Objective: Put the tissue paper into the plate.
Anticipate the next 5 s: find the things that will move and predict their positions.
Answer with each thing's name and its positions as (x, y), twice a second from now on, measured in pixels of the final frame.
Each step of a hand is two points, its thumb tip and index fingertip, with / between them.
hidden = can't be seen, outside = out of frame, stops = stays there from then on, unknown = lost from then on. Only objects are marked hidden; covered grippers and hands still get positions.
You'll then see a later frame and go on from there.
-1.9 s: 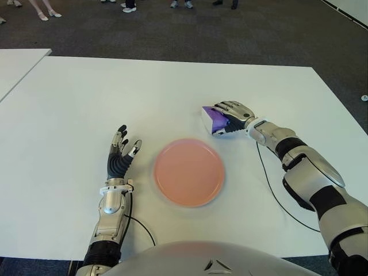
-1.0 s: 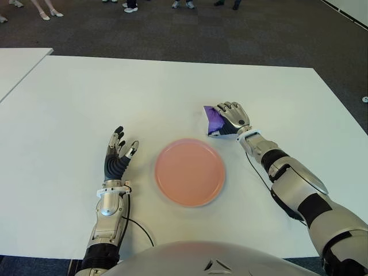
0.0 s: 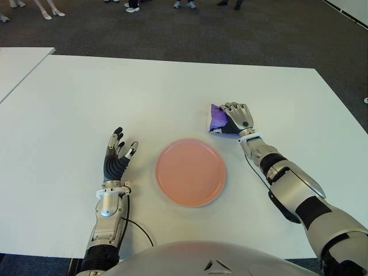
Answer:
purple tissue pack: (227, 120) (231, 120) (237, 114) (244, 104) (249, 88) (253, 74) (246, 62) (234, 68) (221, 79) (211, 95) (204, 113)
left robot hand: (136, 143)/(120, 128) (136, 142)/(120, 128) (137, 139)/(121, 125) (138, 137)/(122, 123) (138, 137)/(122, 123) (139, 136)/(123, 122) (137, 136)/(122, 122) (138, 136)/(123, 122) stops
right robot hand: (211, 131)/(220, 107) (214, 128)/(225, 105) (220, 118)/(235, 98) (227, 104)/(246, 87) (232, 86)/(255, 70) (237, 70)/(262, 55) (235, 57)/(259, 41) (222, 68)/(245, 44) (210, 84)/(230, 52) (202, 105)/(216, 68) (195, 126)/(201, 87)

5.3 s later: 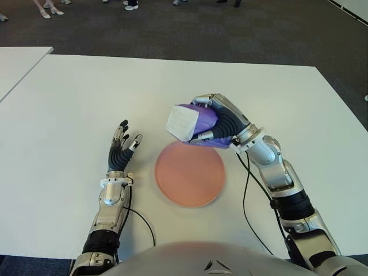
purple tissue pack: (199, 125) (194, 144) (191, 154) (189, 160) (187, 162) (187, 162) (188, 162) (190, 163) stops
right robot hand: (190, 140)/(191, 103) (186, 159)/(183, 123) (183, 173)/(177, 136) (182, 179)/(174, 142) (181, 180)/(171, 144) (181, 181)/(170, 145) (184, 181)/(169, 145) (193, 185)/(167, 147) (190, 187)/(167, 148) (190, 187)/(168, 150) (193, 183)/(170, 145)

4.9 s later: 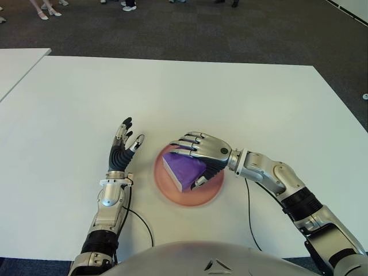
right robot hand: (191, 188)/(170, 151) (200, 164)/(173, 122) (204, 135)/(182, 83) (219, 99)/(219, 32) (226, 78)/(244, 14) (234, 74)/(260, 22) (241, 70)/(277, 30) (239, 83)/(269, 50) (237, 96)/(261, 69) (235, 109)/(254, 87) (234, 114)/(251, 92)

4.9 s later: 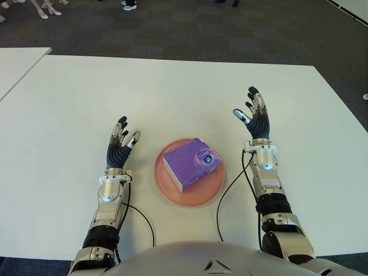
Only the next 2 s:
right robot hand: (234, 111)/(252, 88) (233, 125)/(247, 108) (223, 137)/(233, 119) stops

